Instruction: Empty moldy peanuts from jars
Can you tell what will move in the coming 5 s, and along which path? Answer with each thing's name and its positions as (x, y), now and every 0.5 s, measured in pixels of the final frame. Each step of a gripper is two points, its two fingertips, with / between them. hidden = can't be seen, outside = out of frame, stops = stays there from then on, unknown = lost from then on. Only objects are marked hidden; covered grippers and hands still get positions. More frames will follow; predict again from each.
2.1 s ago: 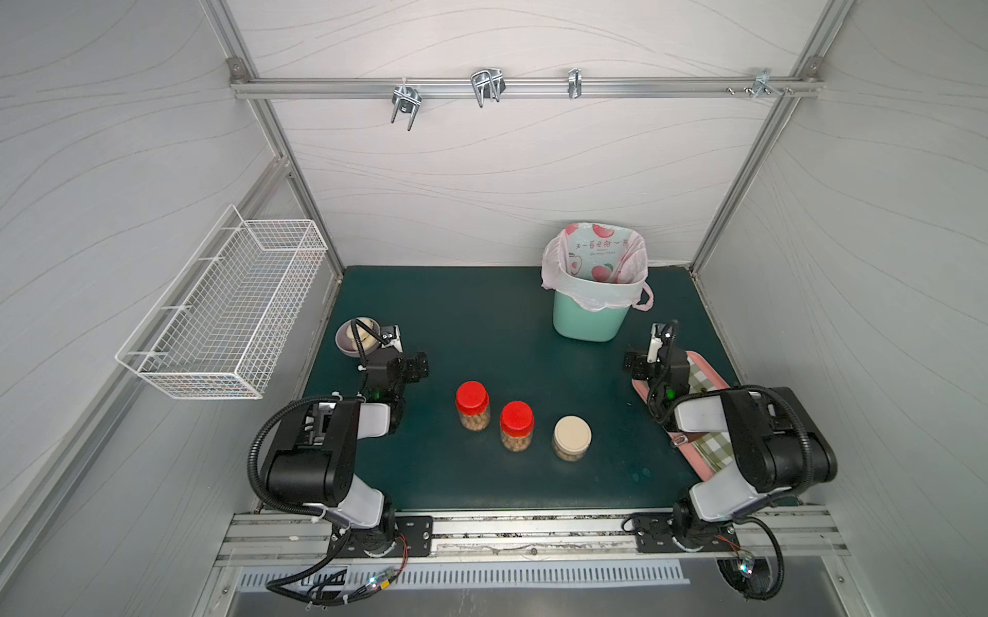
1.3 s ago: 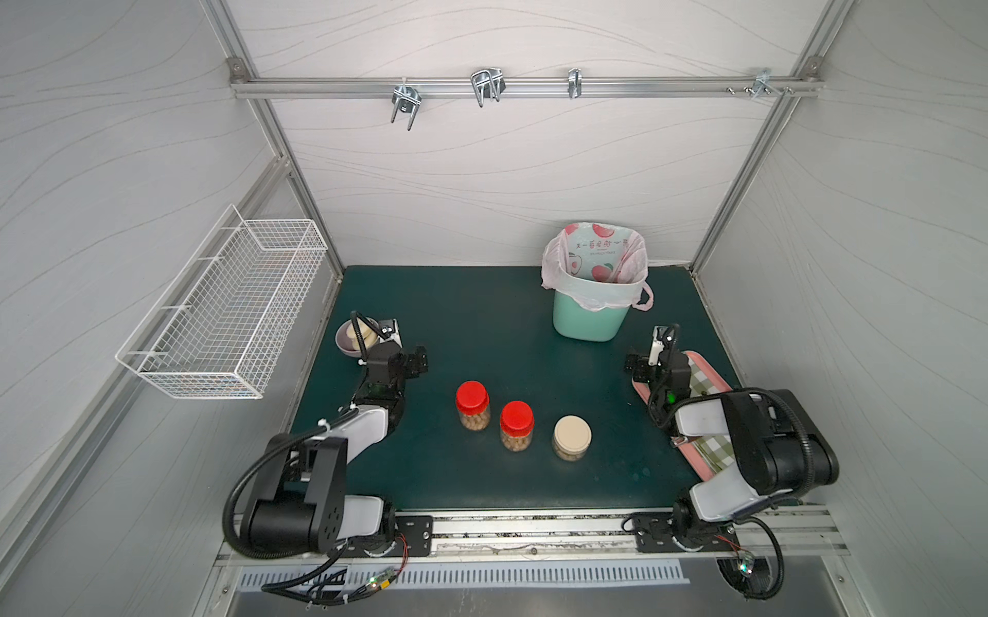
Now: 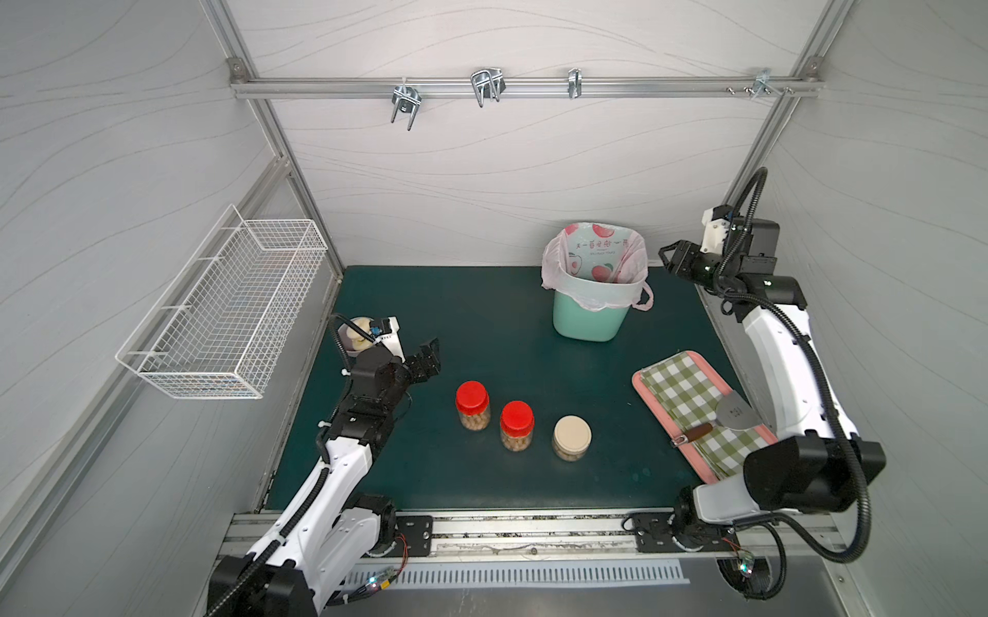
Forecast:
mint green bin with plastic liner: (594, 282) (594, 282) (593, 284) (590, 287) (562, 298) (542, 309) (525, 321) (535, 328) stops
right gripper: (664, 267)/(661, 250) (641, 271)/(644, 255) (632, 273)/(638, 257) (633, 275)/(638, 259) (605, 279)/(608, 264) (581, 294)/(584, 279) (559, 313)/(562, 298) (569, 322)/(572, 305) (571, 319)/(574, 303) (568, 310)/(573, 290) (570, 308)/(571, 286)

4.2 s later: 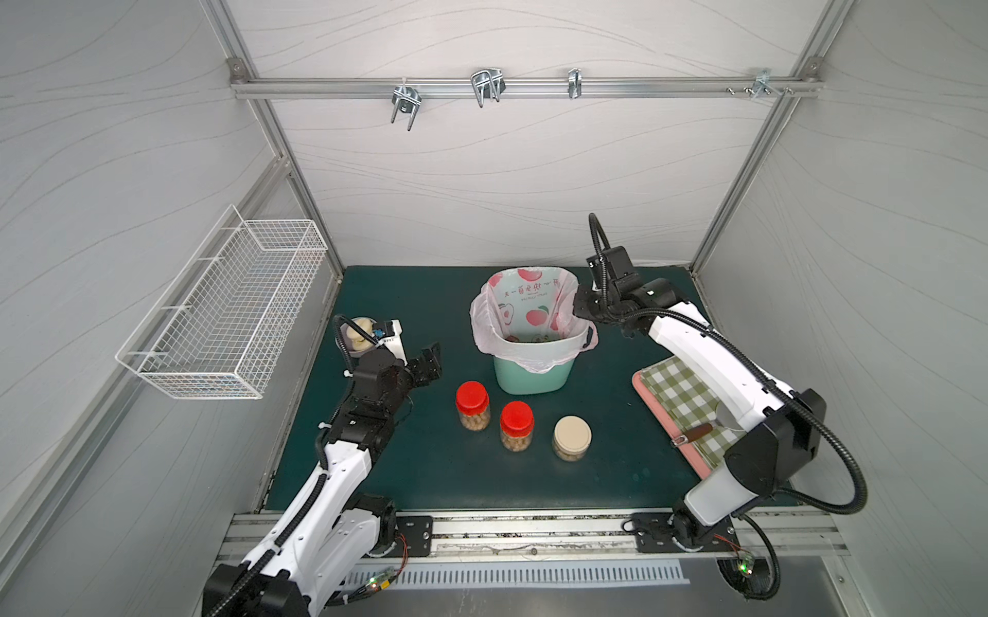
left gripper: (437, 344)/(442, 362) (435, 342)/(440, 362) (435, 342)/(440, 362) (433, 346)/(439, 366) (434, 356)/(439, 378) (440, 366)/(444, 389) (441, 369)/(445, 393) stops
right gripper: (574, 315)/(577, 299) (563, 307)/(570, 284) (575, 309)/(573, 288) (595, 319)/(586, 295) (617, 351)/(606, 322) (613, 390)/(602, 362) (594, 416)/(583, 389) (574, 442)/(563, 415) (566, 453)/(554, 426) stops

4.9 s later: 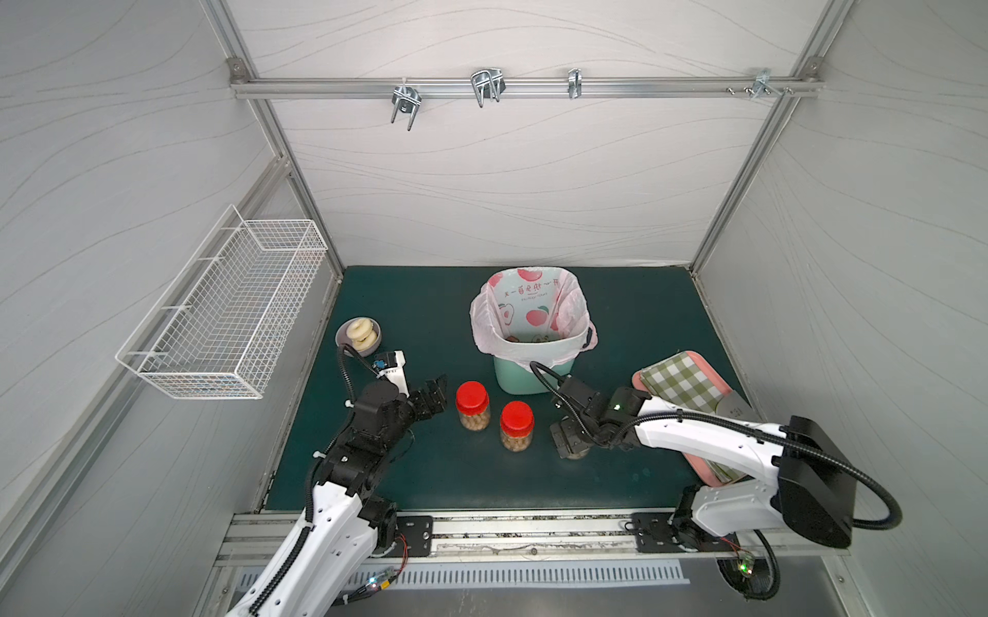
clear peanut jar: (571, 441) (572, 440) (579, 432) (588, 418) (583, 396) (570, 389) (555, 388) (542, 389) (535, 395) stops
cream jar lid: (573, 433) (574, 432) (580, 424) (590, 410) (585, 387) (572, 379) (557, 376) (545, 377) (538, 383) (532, 387) (531, 387)
left gripper: (443, 376)/(448, 400) (443, 376)/(448, 400) (444, 377)/(447, 402) (446, 378)/(445, 406) (473, 388)/(464, 417) (495, 397)/(487, 424) (514, 406)/(512, 430) (527, 410)/(528, 433) (528, 407)/(533, 432) stops
right gripper: (563, 453)/(551, 427) (566, 452)/(554, 426) (573, 443)/(564, 417) (585, 427)/(577, 403) (581, 405)/(572, 379) (568, 398)/(561, 372) (551, 396)/(548, 371) (537, 397)/(538, 372) (530, 404)/(531, 378) (523, 409)/(526, 383) (520, 412)/(526, 386)

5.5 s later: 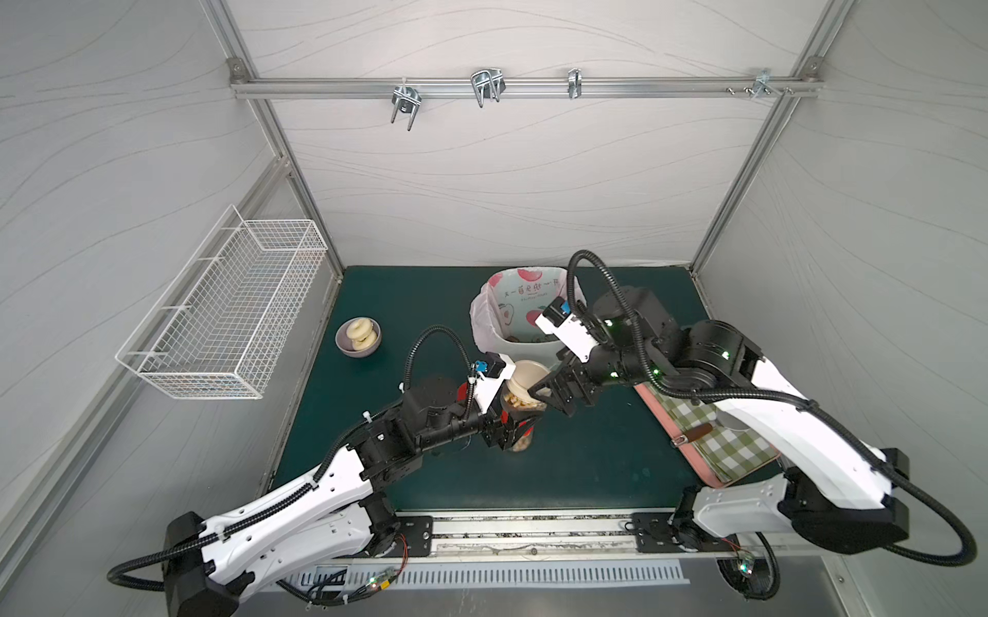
clear peanut jar: (525, 392) (519, 378) (516, 370) (515, 369) (513, 368) (511, 368) (512, 370) (512, 373) (515, 376) (520, 378) (525, 378)
cream jar lid: (528, 379) (521, 365) (517, 356) (517, 355) (516, 354) (513, 354) (513, 357) (514, 361) (516, 363) (522, 364) (525, 364)
left gripper: (517, 395)/(537, 416) (508, 386)/(532, 403) (503, 381)/(528, 396) (503, 381)/(526, 398) (501, 381)/(524, 398) (499, 380)/(522, 398) (500, 382)/(523, 401) (501, 384)/(524, 403) (505, 385)/(529, 404) (514, 384)/(540, 403) (517, 384)/(543, 403)
right gripper: (537, 404)/(529, 389) (529, 391)/(544, 364) (519, 380)/(546, 349) (510, 374)/(532, 349) (504, 371)/(529, 348) (498, 369)/(525, 348) (497, 371)/(524, 350) (496, 372)/(524, 352) (499, 374)/(526, 354) (508, 375)/(533, 355) (513, 376)/(531, 349)

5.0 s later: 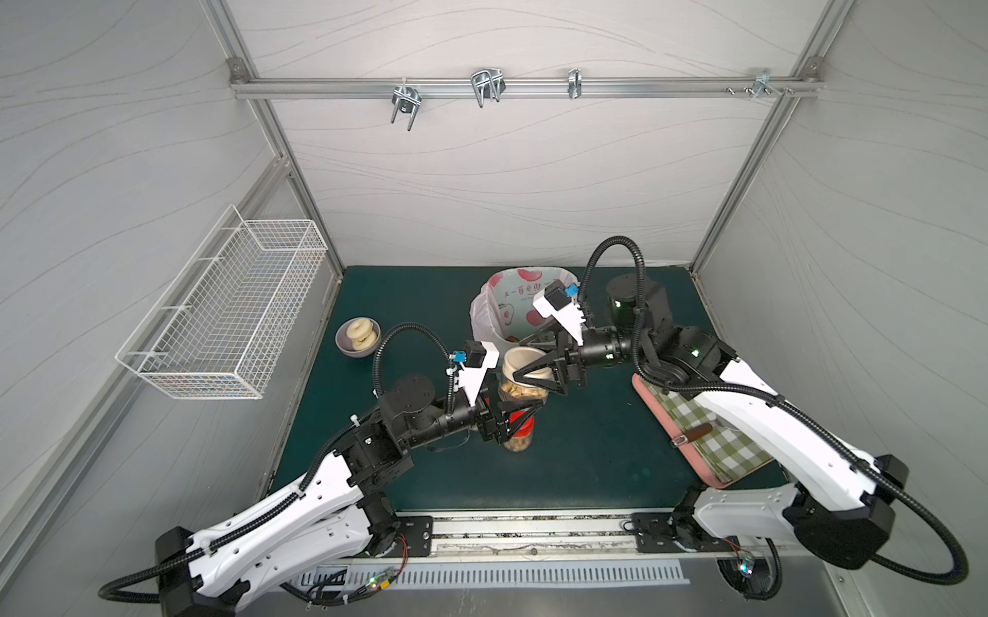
right gripper: (513, 376)/(531, 349) (514, 384)/(524, 347) (516, 381)/(524, 341) (530, 377)/(545, 341) (535, 381)/(555, 346) (525, 383)/(548, 347) (518, 380)/(544, 348) (513, 376)/(541, 350) (512, 373)/(540, 350) (517, 373)/(539, 346) (522, 372)/(538, 343)

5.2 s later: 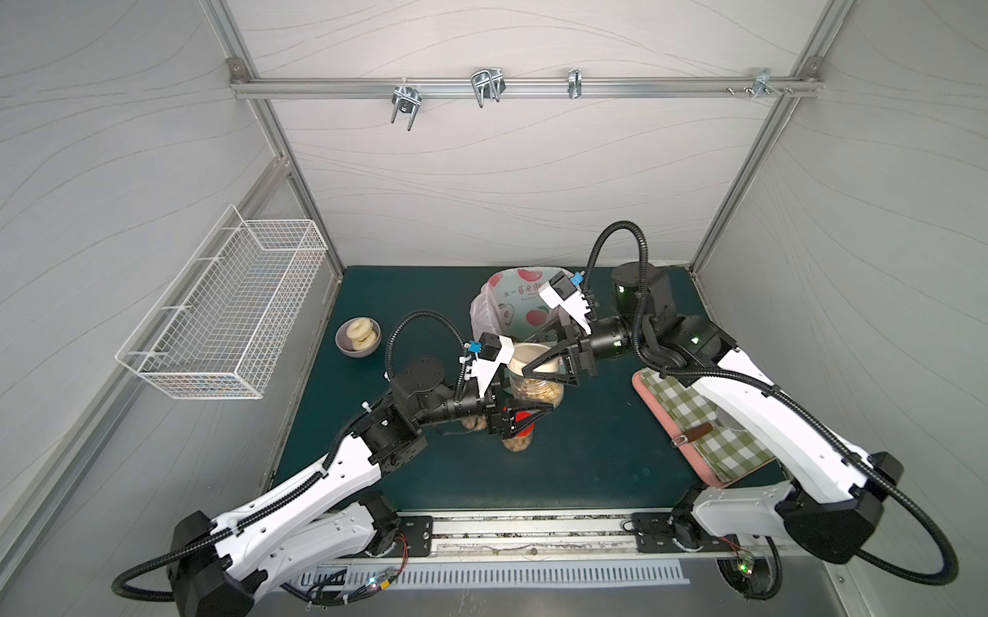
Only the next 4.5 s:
clear peanut jar: (537, 381) (532, 380) (523, 375) (502, 372) (491, 377) (485, 379) stops
cream jar lid: (536, 362) (543, 352) (564, 341) (600, 354) (609, 385) (605, 403) stops
left gripper: (528, 383)/(554, 407) (521, 379)/(550, 399) (510, 376)/(542, 395) (488, 374)/(523, 393) (475, 379)/(510, 396) (468, 383)/(504, 398) stops
right gripper: (523, 372)/(537, 342) (532, 362)/(545, 332) (550, 349)/(570, 323) (580, 358)/(609, 340) (591, 387)/(619, 375) (589, 405)/(615, 395) stops

